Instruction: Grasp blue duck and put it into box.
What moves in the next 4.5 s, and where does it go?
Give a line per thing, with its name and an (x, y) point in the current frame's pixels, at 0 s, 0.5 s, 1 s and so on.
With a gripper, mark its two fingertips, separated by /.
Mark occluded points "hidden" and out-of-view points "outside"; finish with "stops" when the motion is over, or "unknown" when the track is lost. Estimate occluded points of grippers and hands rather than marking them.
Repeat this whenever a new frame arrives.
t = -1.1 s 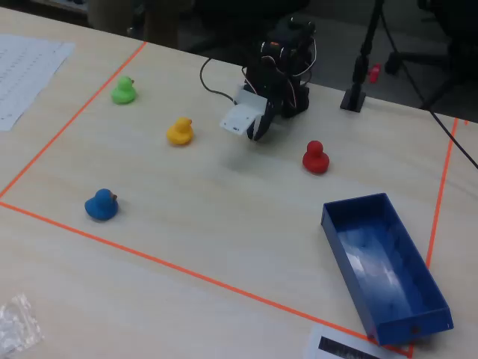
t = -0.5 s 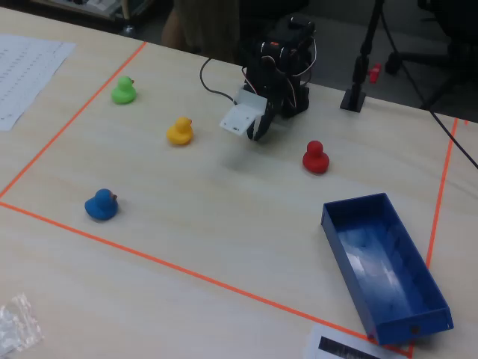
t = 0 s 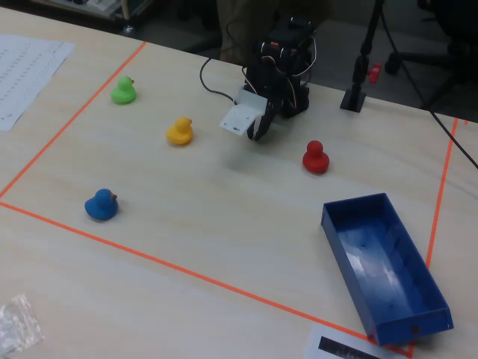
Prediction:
blue duck: (102, 205) (102, 205) (102, 205) (102, 205) (106, 198) (178, 172) (362, 177) (387, 218) (362, 223) (358, 225)
black robot gripper: (251, 139)/(255, 141) (197, 155)/(208, 162) (143, 170)/(161, 183) (90, 185)/(114, 205) (89, 194)/(100, 208) (164, 176)/(171, 180) (352, 187)/(369, 189) (374, 215)/(396, 215) (325, 188)/(335, 188) (268, 158)/(275, 158)

